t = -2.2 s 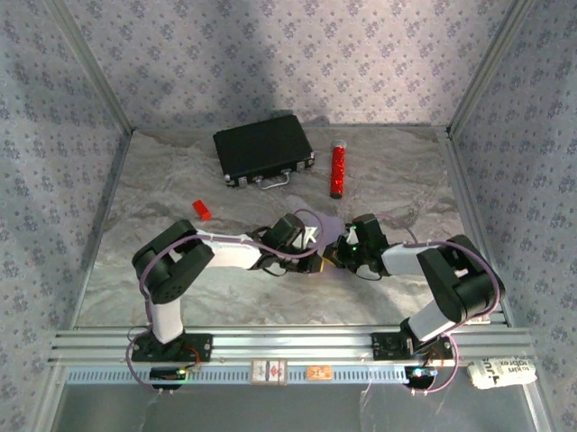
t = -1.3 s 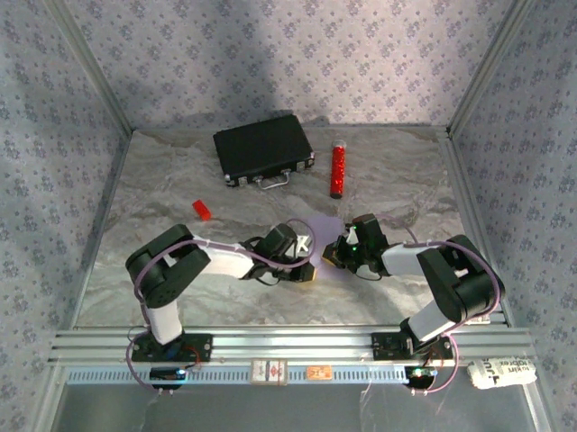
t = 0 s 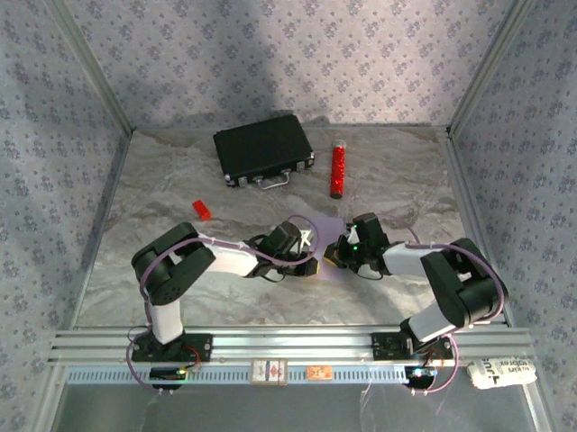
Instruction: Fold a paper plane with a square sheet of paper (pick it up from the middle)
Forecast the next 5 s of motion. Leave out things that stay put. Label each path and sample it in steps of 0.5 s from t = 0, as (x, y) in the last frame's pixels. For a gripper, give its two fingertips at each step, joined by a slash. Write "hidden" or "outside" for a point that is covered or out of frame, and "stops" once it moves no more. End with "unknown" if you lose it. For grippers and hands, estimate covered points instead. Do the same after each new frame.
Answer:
robot's left gripper: (317, 269)/(317, 269) (317, 269)/(317, 269) (317, 269)/(317, 269) (317, 269)/(317, 269) (317, 269)/(317, 269) (317, 269)/(317, 269) (317, 269)/(317, 269) (317, 269)/(317, 269) (317, 269)/(317, 269) (328, 259)/(328, 259) (324, 264)/(324, 264)
robot's right gripper: (324, 256)/(324, 256) (322, 257)/(322, 258) (331, 251)/(332, 251) (342, 243)/(342, 243) (322, 255)/(322, 255) (330, 251)/(330, 251) (342, 239)/(342, 239) (330, 244)/(330, 244) (332, 253)/(332, 253) stops

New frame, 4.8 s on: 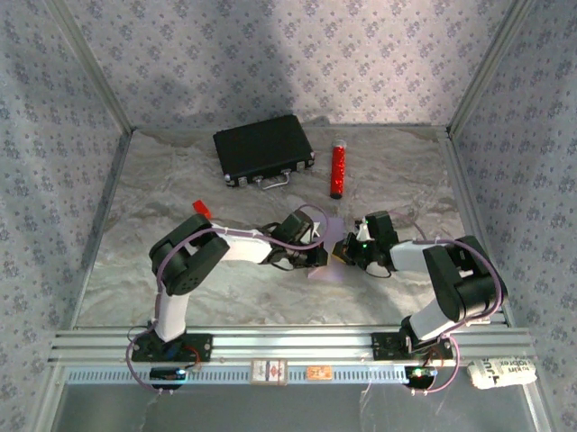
robot's left gripper: (327, 263)/(327, 263) (319, 267)/(320, 267) (311, 273)/(312, 273) (306, 277)/(307, 278) (314, 271)/(317, 272) (308, 279)/(310, 279) (310, 273)/(311, 273) (317, 267)/(318, 267) stops
robot's right gripper: (332, 253)/(332, 253) (330, 253)/(331, 254) (331, 253)/(331, 254) (331, 254)/(331, 254) (332, 254)/(333, 254) (332, 254)/(333, 254) (333, 254)/(334, 254) (334, 254)/(334, 254) (323, 258)/(324, 258) (329, 256)/(329, 256) (344, 246)/(344, 246)

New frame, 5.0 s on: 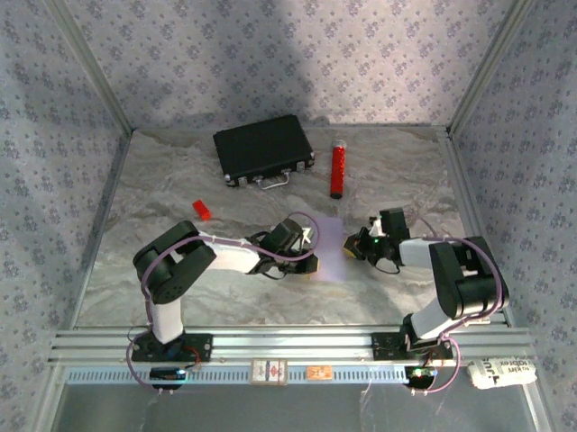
robot's left gripper: (316, 267)/(317, 267) (312, 268)/(314, 268) (315, 252)/(317, 252) (314, 259)/(316, 259) stops
robot's right gripper: (343, 247)/(343, 247) (345, 247)/(347, 249) (339, 260)/(343, 263) (336, 261)/(342, 265) (337, 260)/(344, 265) (339, 264)/(346, 270) (335, 263)/(343, 269) (331, 266)/(339, 272) (332, 264)/(340, 270) (331, 263)/(339, 269) (330, 268)/(338, 274)

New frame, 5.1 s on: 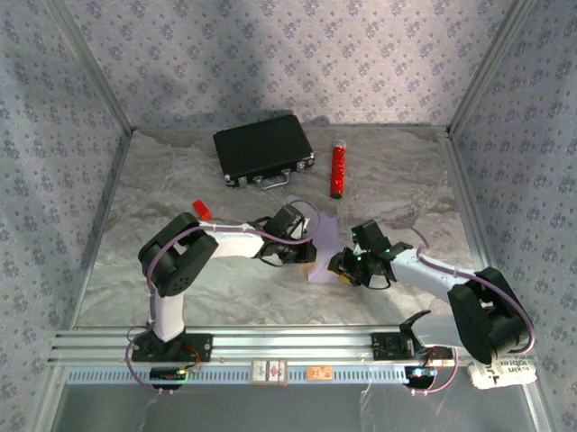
robot's left gripper: (313, 259)/(315, 259) (314, 259)/(315, 259) (314, 260)/(315, 259) (314, 259)/(315, 259) (313, 260)/(314, 260) (313, 260)/(315, 260) (312, 261)/(314, 261) (308, 253)/(315, 252) (280, 248)/(289, 247) (256, 244)/(265, 241) (230, 240)/(239, 236)
robot's right gripper: (330, 270)/(339, 276) (330, 271)/(341, 278) (324, 264)/(333, 270) (326, 251)/(334, 258) (327, 250)/(334, 256) (333, 251)/(337, 255) (333, 251)/(334, 252) (334, 250)/(334, 250) (352, 232)/(353, 232) (356, 229)/(356, 229) (305, 246)/(306, 246)

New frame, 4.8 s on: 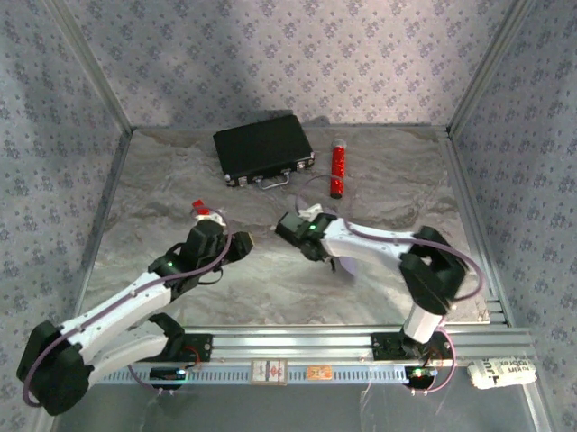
lavender paper sheet: (337, 243) (307, 252) stops
robot's left gripper: (240, 242)/(249, 239) (230, 242)/(240, 238) (262, 247)/(271, 243) (272, 250)/(281, 246) (282, 251)/(290, 247) (289, 252)/(297, 247) (291, 253)/(299, 248) (290, 252)/(300, 248) (290, 253)/(300, 249) (291, 253)/(300, 248) (296, 250)/(303, 246)
robot's right gripper: (333, 238)/(333, 238) (286, 248)/(297, 245) (315, 249)/(320, 250) (311, 250)/(313, 250) (317, 256)/(318, 257) stops

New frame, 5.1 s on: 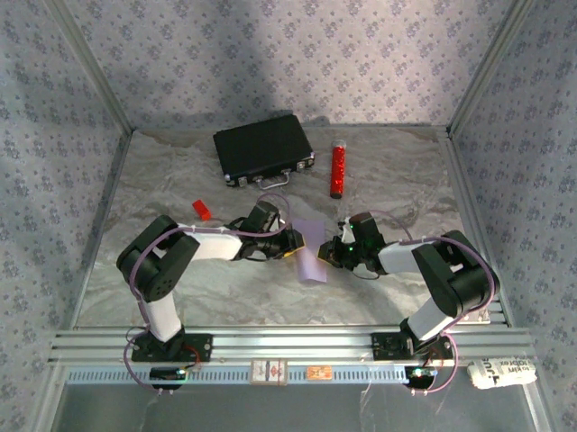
robot's left gripper: (296, 250)/(304, 245) (294, 246)/(302, 241) (295, 247)/(300, 244) (297, 247)/(297, 247) (294, 242)/(294, 242) (293, 244)/(293, 244) (292, 245)/(292, 245) (292, 245)/(292, 245) (292, 245)/(292, 245) (292, 244)/(293, 243) (271, 237)/(280, 230)
robot's right gripper: (317, 255)/(319, 256) (317, 255)/(319, 256) (317, 255)/(319, 256) (318, 253)/(323, 256) (306, 258)/(322, 253) (292, 286)/(305, 266) (291, 276)/(301, 262) (293, 272)/(298, 264) (293, 272)/(298, 265) (297, 267)/(298, 267) (295, 265)/(295, 264)

